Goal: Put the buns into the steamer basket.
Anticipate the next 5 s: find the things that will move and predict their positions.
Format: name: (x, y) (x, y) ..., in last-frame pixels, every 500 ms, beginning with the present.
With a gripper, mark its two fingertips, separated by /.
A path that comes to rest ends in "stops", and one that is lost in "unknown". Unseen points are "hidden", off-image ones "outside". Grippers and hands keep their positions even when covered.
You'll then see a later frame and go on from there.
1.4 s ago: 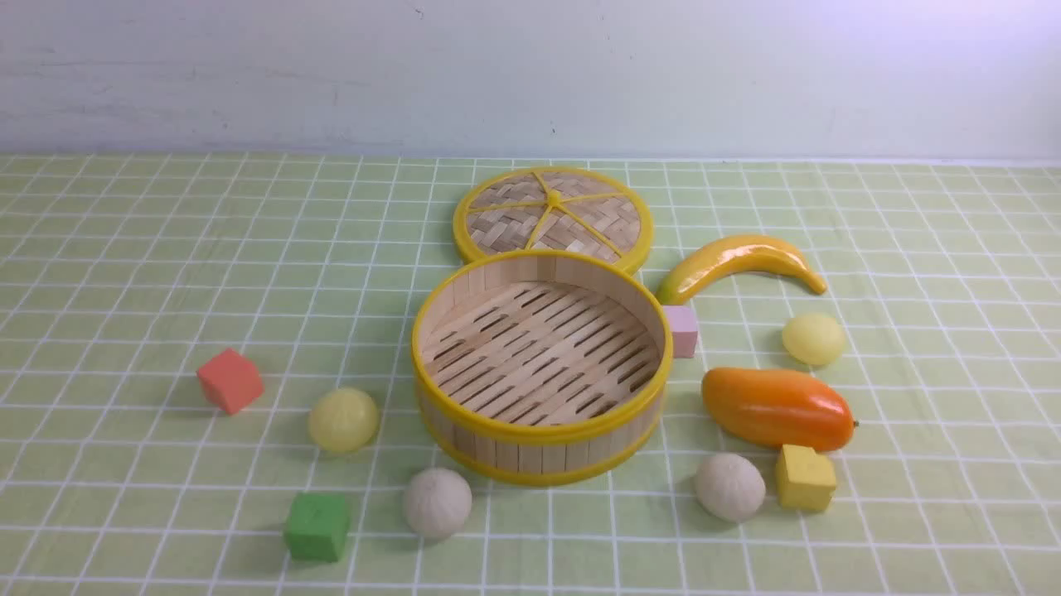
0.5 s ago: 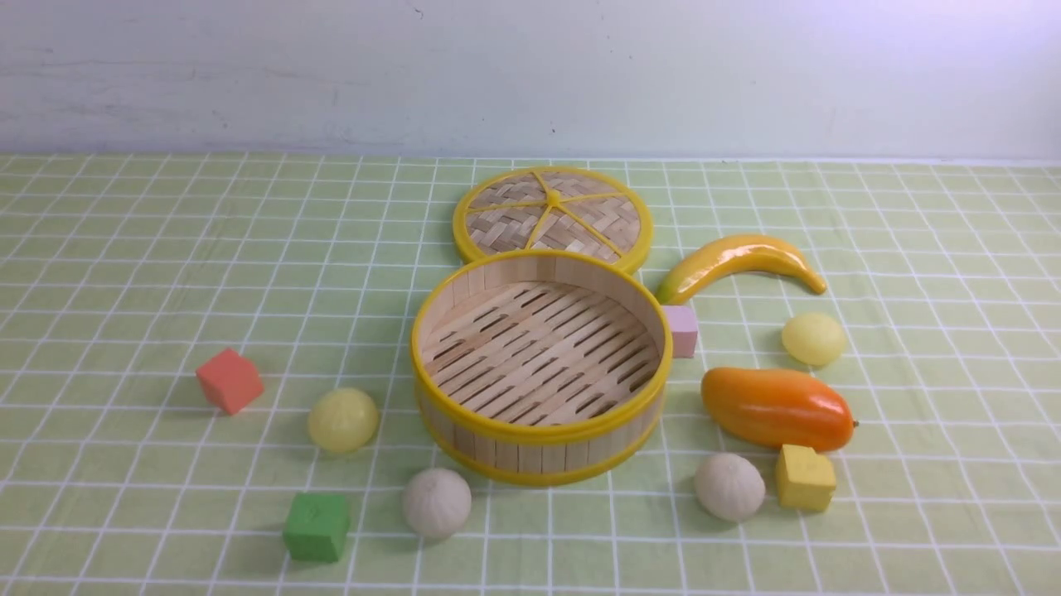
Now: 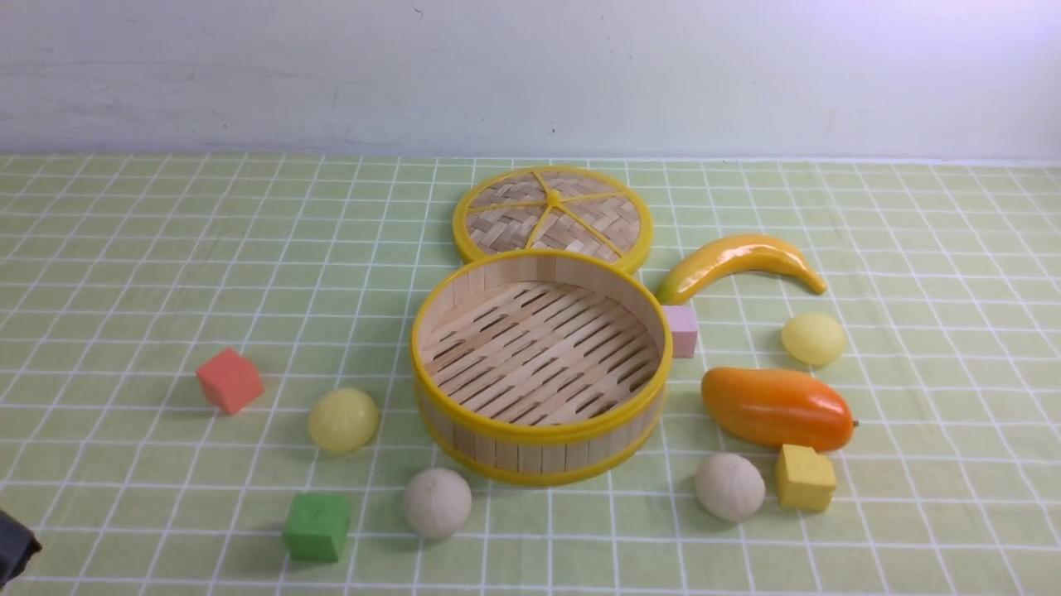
yellow bun: (343, 421) (343, 421) (343, 421) (343, 421) (342, 421) (342, 421) (423, 370) (474, 336) (453, 343) (453, 343) hidden
robot's left gripper: outside (175, 538)/(175, 538) (313, 405)/(313, 405) (326, 373)/(356, 379) (329, 400)/(358, 406) (341, 410)/(341, 410) (388, 319)/(388, 319) (456, 326)/(466, 329) (411, 338)/(435, 344) (430, 481)/(451, 488) (425, 472)/(460, 486)

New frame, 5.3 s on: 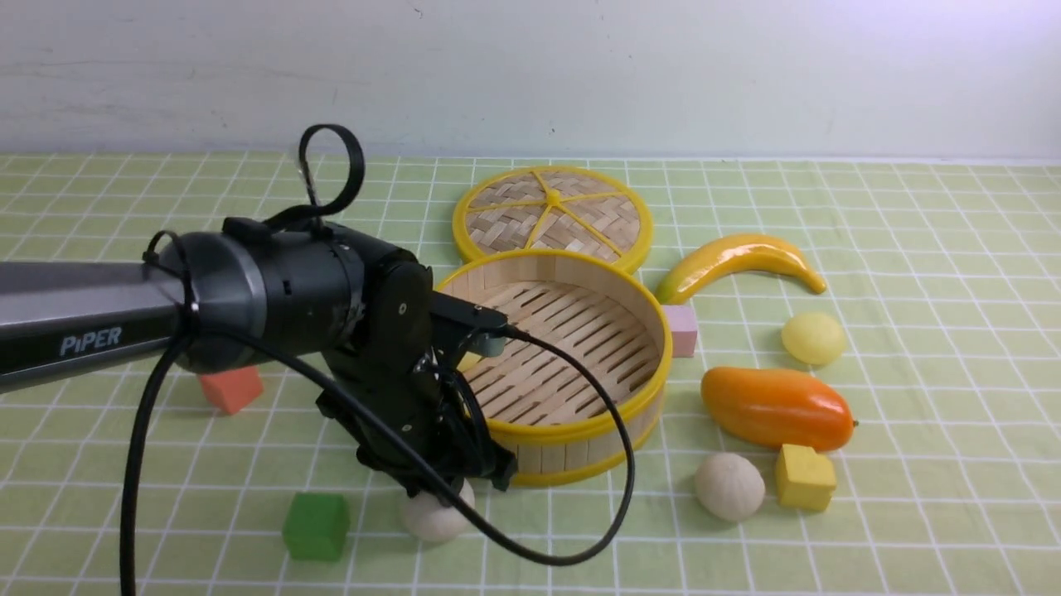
white bun: (438, 507) (491, 453) (544, 399) stops
white bun: (729, 487) (729, 487) (729, 487) (729, 487) (729, 487) (729, 487) (729, 487) (729, 487) (730, 485) (737, 466) (744, 447)
robot's left gripper: (427, 482)/(455, 495) (457, 452)/(457, 452) (548, 386)/(552, 388) (528, 291)/(560, 303) (374, 389)/(374, 389) (213, 550)/(213, 550) outside stops
robot's right gripper: outside outside outside outside outside outside (1041, 580)/outside (805, 511)/(838, 508) (711, 465)/(743, 459) (711, 468)/(739, 463) (741, 426)/(743, 426)

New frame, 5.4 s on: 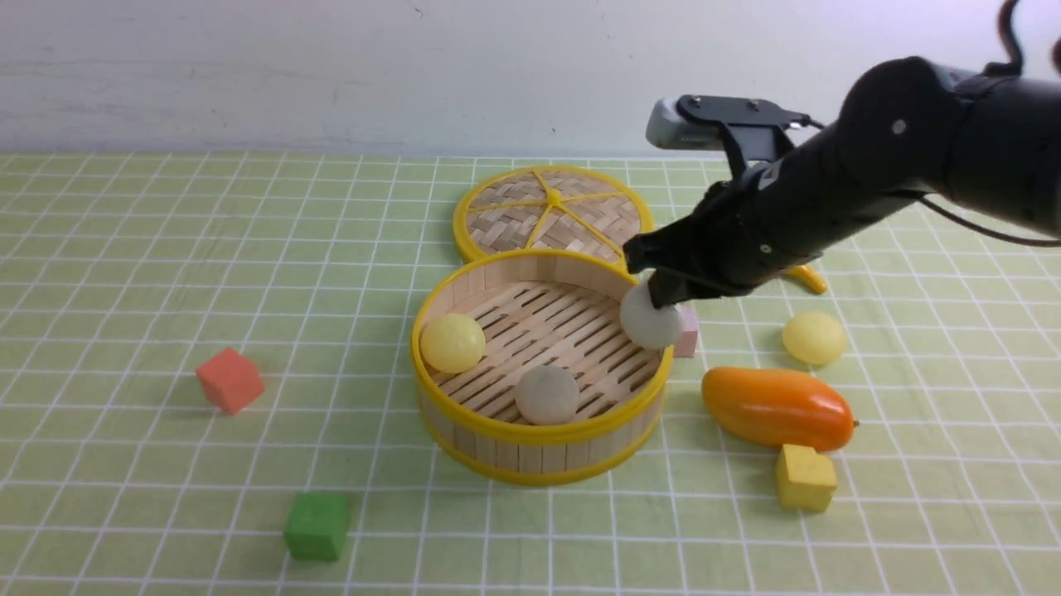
white bun: (653, 315) (625, 351) (622, 343) stops
yellow bun: (814, 338) (814, 338) (814, 338) (814, 338) (814, 338) (817, 326) (700, 311) (542, 320) stops
robot's right gripper: (658, 291)/(661, 291) (612, 332)/(640, 330) (774, 275)/(821, 271) (796, 316)/(834, 320) (797, 319)/(834, 323) (819, 322)/(821, 322) (652, 222)/(655, 221) (535, 303)/(554, 301) (593, 237)/(628, 231) (894, 383)/(894, 383) outside

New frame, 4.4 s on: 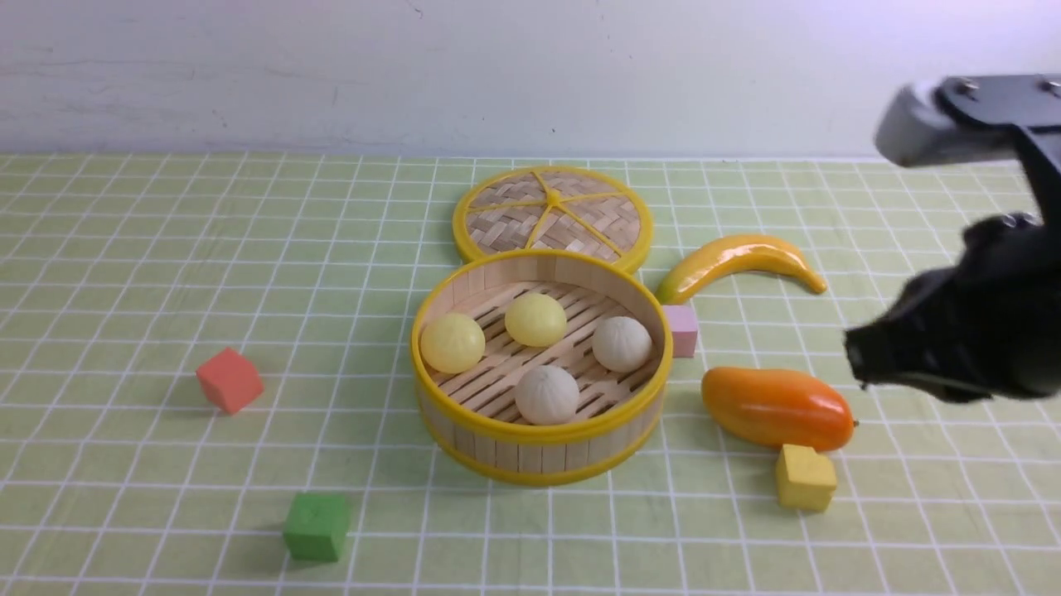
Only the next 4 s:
robot's right gripper: (844, 351)/(844, 351) outside outside outside stops

